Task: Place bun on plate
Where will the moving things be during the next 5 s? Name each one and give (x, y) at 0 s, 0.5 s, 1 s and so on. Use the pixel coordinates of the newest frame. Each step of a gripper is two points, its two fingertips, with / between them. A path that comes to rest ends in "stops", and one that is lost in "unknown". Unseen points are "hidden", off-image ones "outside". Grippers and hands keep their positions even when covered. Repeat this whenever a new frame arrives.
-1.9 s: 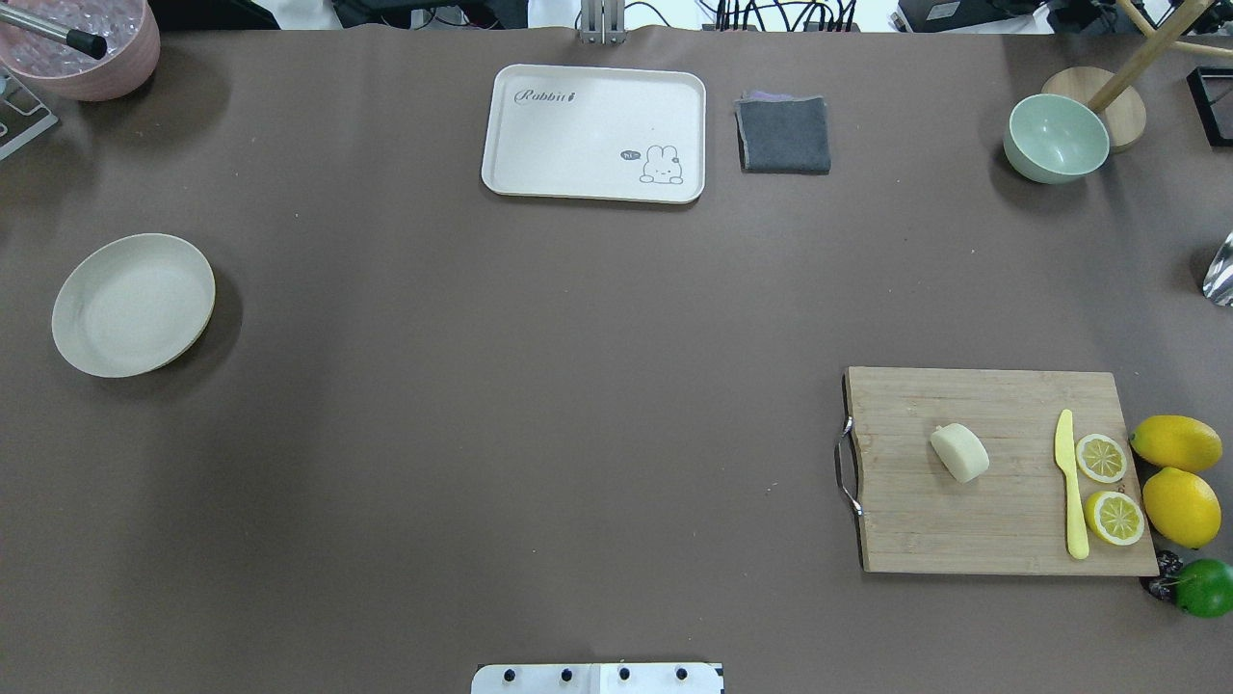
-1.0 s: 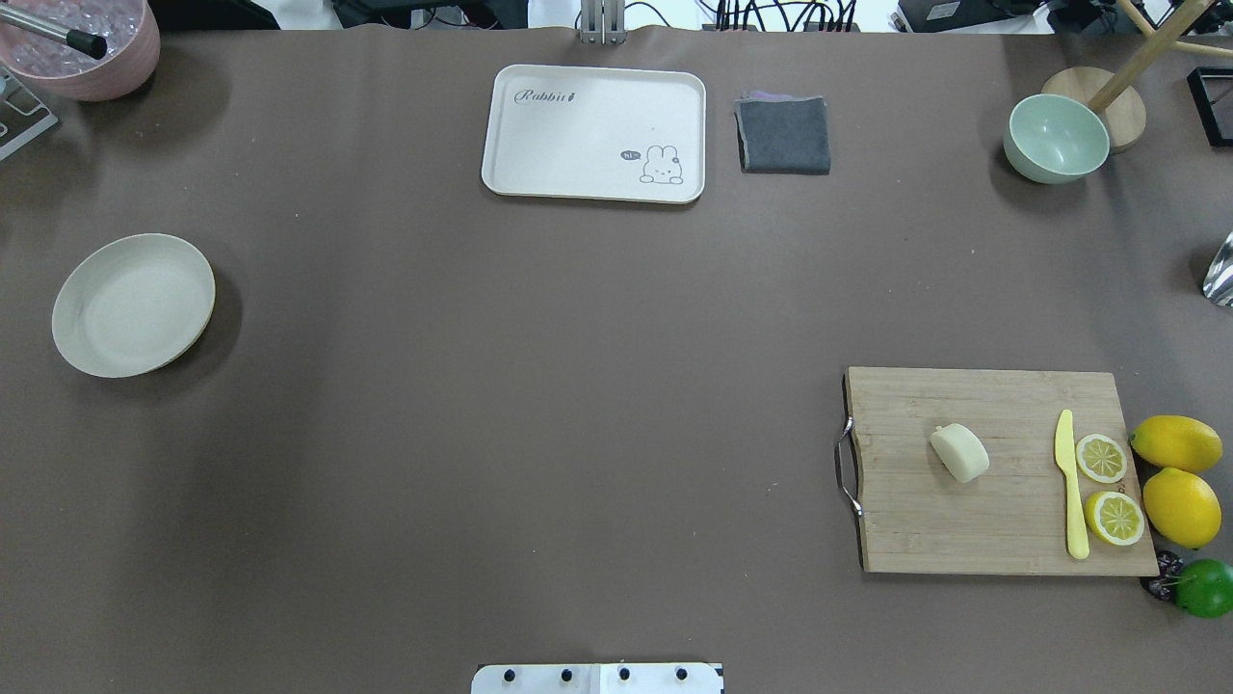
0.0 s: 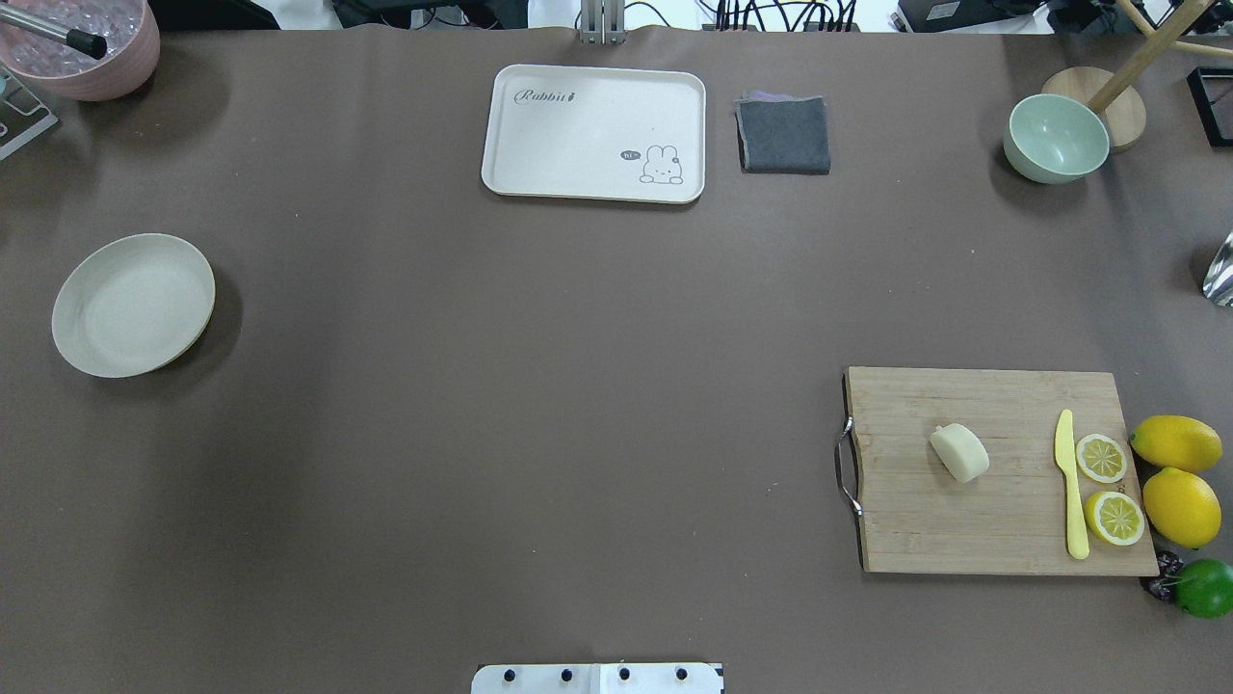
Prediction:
round cream plate: (133, 305) (133, 305) (133, 305) (133, 305) (133, 305) (152, 297) (268, 260) (467, 282) (555, 331) (600, 361) (603, 368)
robot's left gripper: outside outside/(6, 260) (21, 264)/(81, 278) (46, 283)/(93, 295) (56, 292)/(91, 301) (85, 282)/(90, 283) (202, 246)/(206, 246) (406, 280)/(409, 280) (503, 336)/(506, 336) (521, 350)/(524, 350) (525, 357)/(528, 357)
robot's right gripper: outside outside outside outside outside outside (1150, 267)/(1226, 263) (1029, 334)/(1100, 319) (953, 415)/(1021, 390) (935, 452)/(1000, 424) (940, 461)/(996, 435)

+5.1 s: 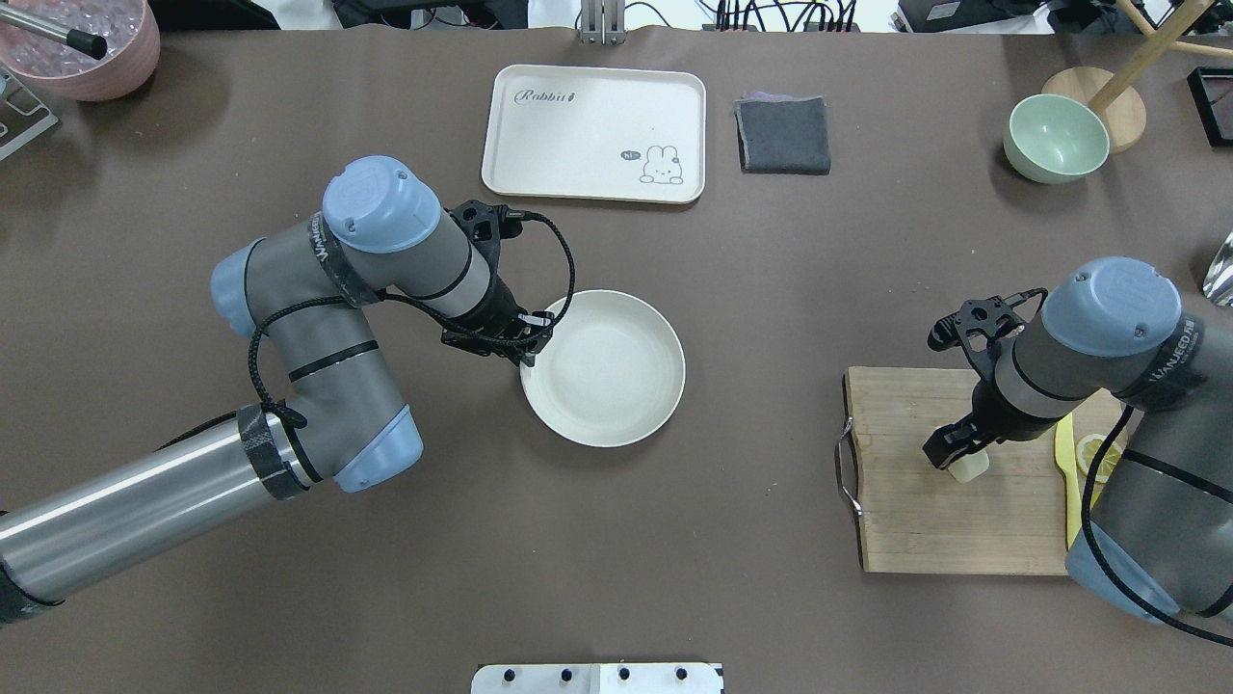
white steamed bun: (959, 453) (952, 446) (810, 380) (662, 336) (601, 337) (589, 345) stops
robot's left gripper: (525, 357)/(529, 357) (497, 342)/(546, 338) (375, 308)/(440, 306) (195, 273)/(261, 282) (149, 259)/(215, 269) (144, 258)/(210, 267) (113, 247)/(180, 255) outside/(30, 219) outside outside outside
robot's right gripper: (940, 461)/(996, 436) (951, 453)/(965, 446) (817, 383)/(825, 381) (663, 335)/(670, 335) (597, 336)/(603, 336) (584, 349)/(613, 348) (633, 312)/(706, 312) (934, 244)/(1005, 231) outside outside outside

